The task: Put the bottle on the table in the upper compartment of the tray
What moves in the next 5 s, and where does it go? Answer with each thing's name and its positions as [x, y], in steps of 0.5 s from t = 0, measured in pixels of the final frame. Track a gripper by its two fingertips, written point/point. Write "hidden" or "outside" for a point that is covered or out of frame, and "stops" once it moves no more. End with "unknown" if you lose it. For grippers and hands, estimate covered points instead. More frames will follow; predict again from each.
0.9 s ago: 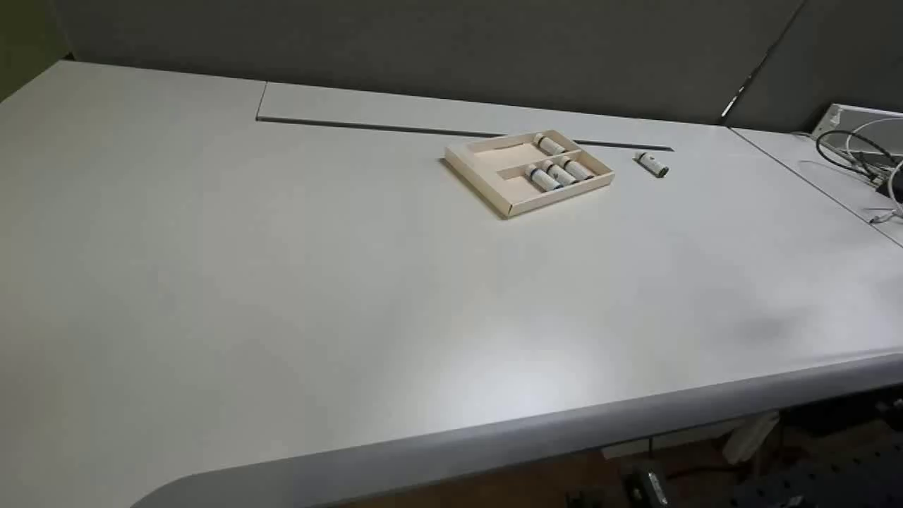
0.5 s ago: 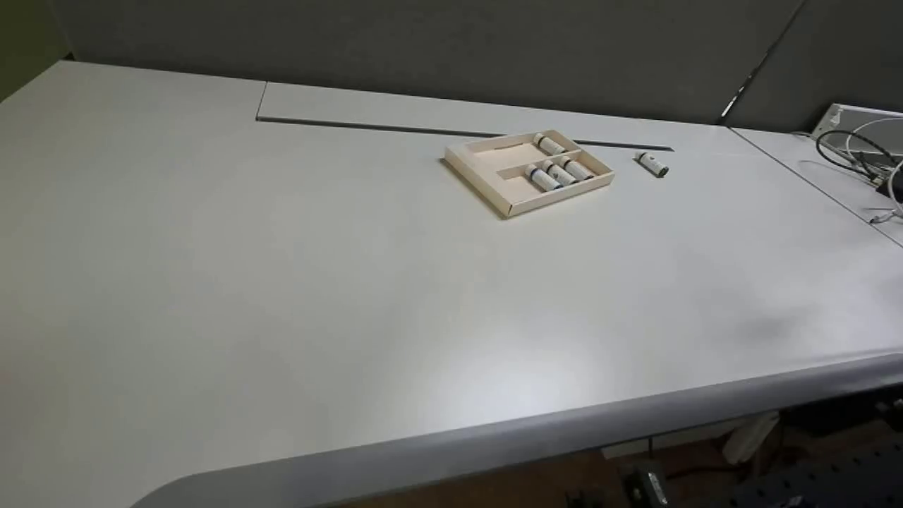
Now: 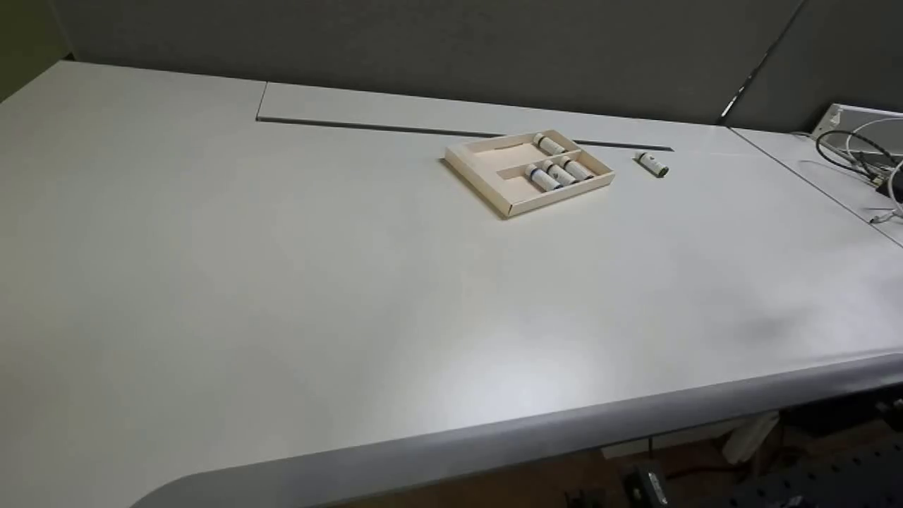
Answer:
gripper: outside [880, 49]/[843, 56] [798, 53]/[766, 63] [788, 56]/[755, 65] [780, 59]/[747, 67] [737, 79]/[707, 87] [700, 102]/[673, 110] [693, 114]/[666, 122] [686, 144]/[660, 153] [671, 169]/[654, 176] [665, 168]/[658, 171]

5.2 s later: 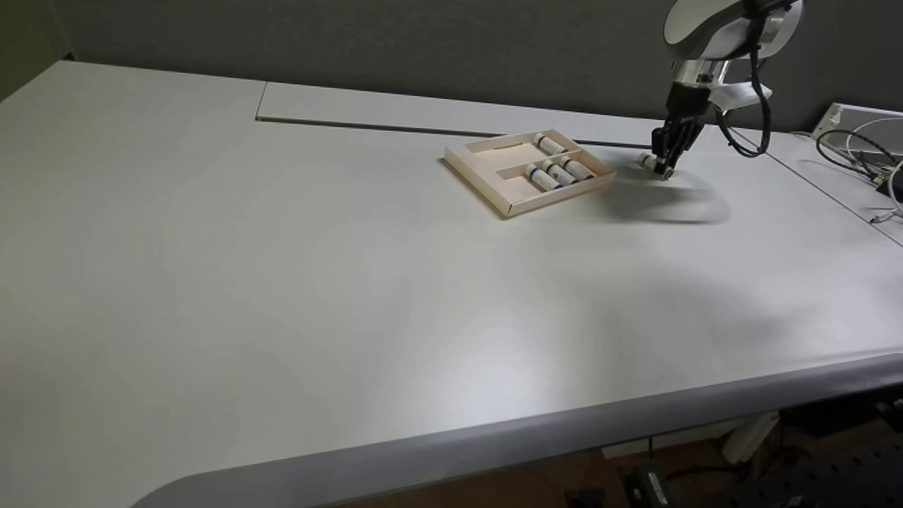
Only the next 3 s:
small white bottle: [655, 165] [627, 149] [590, 125] [565, 125] [555, 135] [551, 145] [547, 143]
gripper: [666, 170]/[659, 173] [637, 154]/[631, 156] [599, 124]/[593, 127] [575, 131]/[569, 133] [565, 141]/[559, 143] [561, 150]/[555, 152] [556, 147]/[550, 149]

